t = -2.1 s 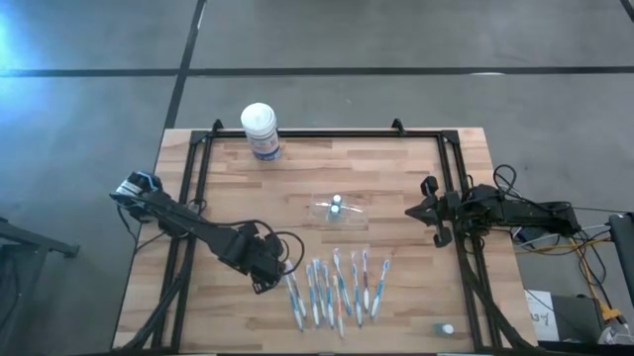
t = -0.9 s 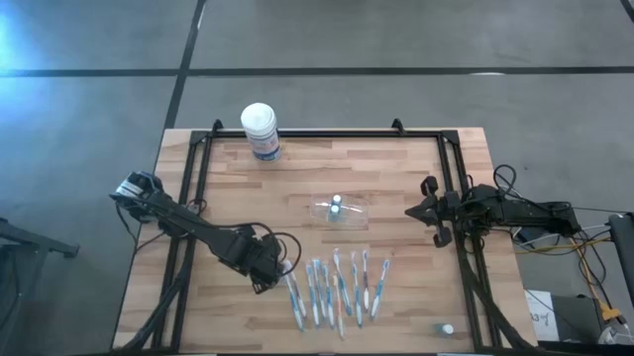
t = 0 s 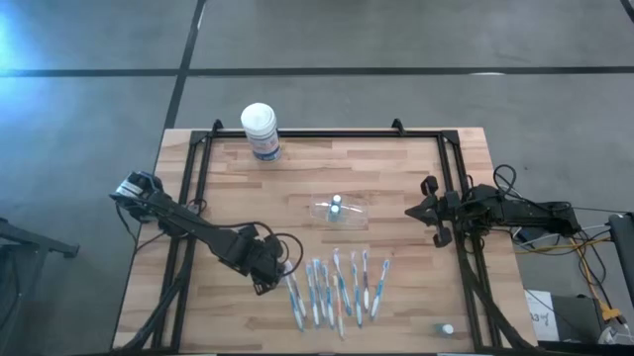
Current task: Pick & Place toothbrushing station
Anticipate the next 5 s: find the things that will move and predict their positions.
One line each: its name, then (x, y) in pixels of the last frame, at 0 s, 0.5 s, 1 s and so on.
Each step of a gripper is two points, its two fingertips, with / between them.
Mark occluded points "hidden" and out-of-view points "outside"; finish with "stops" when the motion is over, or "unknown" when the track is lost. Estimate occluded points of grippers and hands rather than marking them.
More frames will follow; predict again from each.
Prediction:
teal bottle with white cap: hidden hidden (274, 249) (266, 239) (265, 231) (267, 232) (272, 222) (290, 200) hidden hidden hidden
robot's left gripper: (265, 259)/(269, 270) (265, 263)/(267, 269) (273, 243)/(274, 250) (254, 217)/(253, 225) (254, 224)/(252, 231) (257, 227)/(256, 233) (259, 218)/(259, 224) (276, 197)/(277, 204) (317, 179)/(318, 186) (340, 182)/(341, 189) (343, 187)/(343, 194)

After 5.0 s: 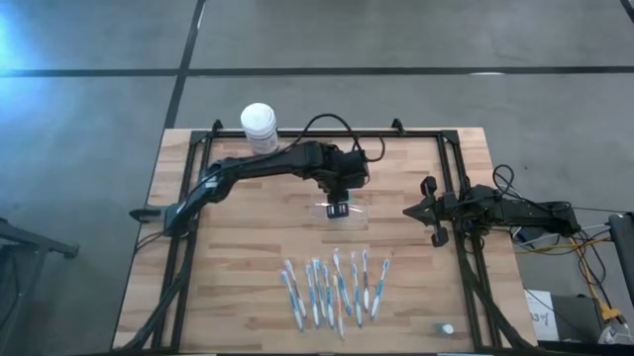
robot's left gripper: (343, 187)/(343, 194) (342, 188)/(343, 194) (342, 191)/(343, 197) (342, 191)/(344, 197) (343, 193)/(344, 199) (341, 196)/(342, 202) (344, 196)/(344, 202) (345, 196)/(346, 203) (344, 196)/(345, 205) (340, 190)/(341, 200) (308, 197)/(307, 206)

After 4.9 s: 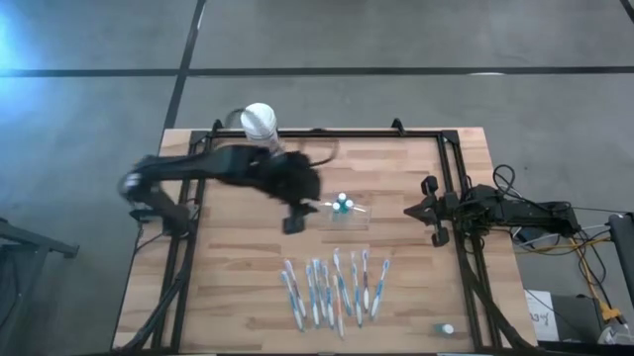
robot's left gripper: (319, 197)/(318, 207) (270, 208)/(270, 209) (251, 208)/(251, 208) (251, 204)/(251, 205) (251, 206)/(252, 207) (252, 218)/(252, 219) (252, 225)/(252, 226) stops
robot's right gripper: (404, 212)/(404, 212) (404, 212)/(404, 212) (404, 211)/(404, 211) (410, 202)/(410, 202) (410, 229)/(410, 229) (415, 285)/(415, 285) (413, 323)/(420, 316) (423, 338)/(434, 330) (441, 332)/(453, 325) stops

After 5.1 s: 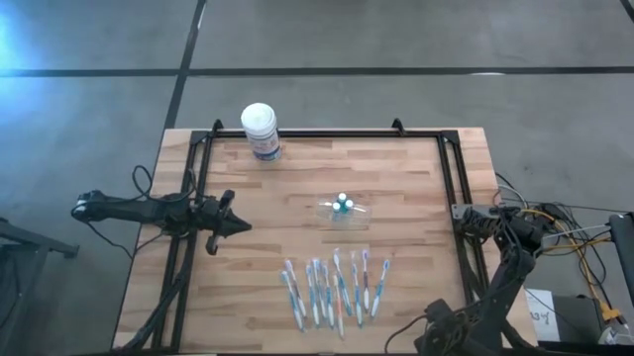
teal bottle with white cap: hidden hidden hidden hidden hidden hidden hidden hidden (381, 291) (359, 250) (343, 210)
robot's right gripper: (443, 335)/(453, 329) (443, 334)/(453, 328) (441, 336)/(451, 329) (443, 331)/(453, 325) (442, 331)/(452, 325) (440, 331)/(450, 325) (441, 334)/(449, 328) (444, 334)/(449, 330) (411, 313)/(415, 309) (354, 253)/(356, 247) (357, 207)/(358, 201)

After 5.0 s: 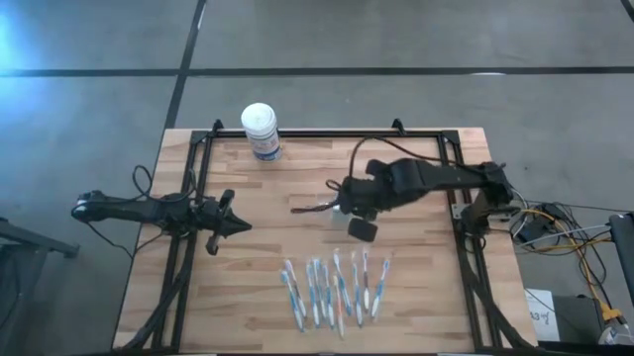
robot's right gripper: (357, 207)/(358, 201) (352, 209)/(351, 203) (349, 206)/(348, 200) (350, 208)/(349, 202) (350, 208)/(350, 203) (351, 213)/(350, 208) (351, 214)/(350, 206) (348, 207)/(348, 197) (338, 218)/(338, 216) (349, 234)/(349, 234) (358, 244)/(358, 244)

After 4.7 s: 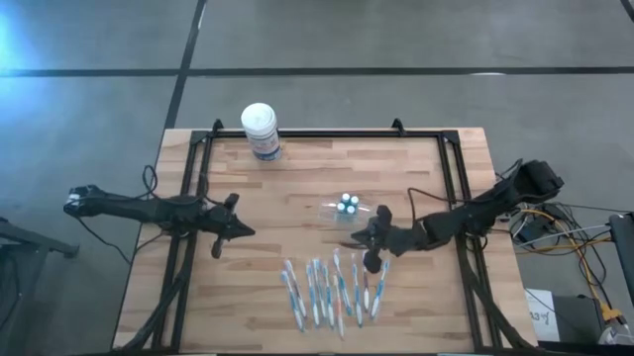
robot's left gripper: (255, 234)/(255, 235) (265, 228)/(265, 228) (281, 216)/(281, 217) (299, 207)/(299, 207) (310, 206)/(310, 206) (310, 206)/(310, 207) (310, 207)/(311, 207) (311, 208)/(311, 209) (305, 205)/(305, 205) (282, 207)/(282, 207) (277, 209)/(277, 209)
robot's right gripper: (351, 236)/(351, 236) (361, 244)/(361, 244) (376, 234)/(376, 234) (384, 219)/(384, 219) (386, 211)/(386, 211) (381, 210)/(381, 210) (374, 206)/(374, 206) (369, 204)/(369, 204) (375, 203)/(375, 203) (371, 233)/(371, 233) (367, 228)/(367, 228)

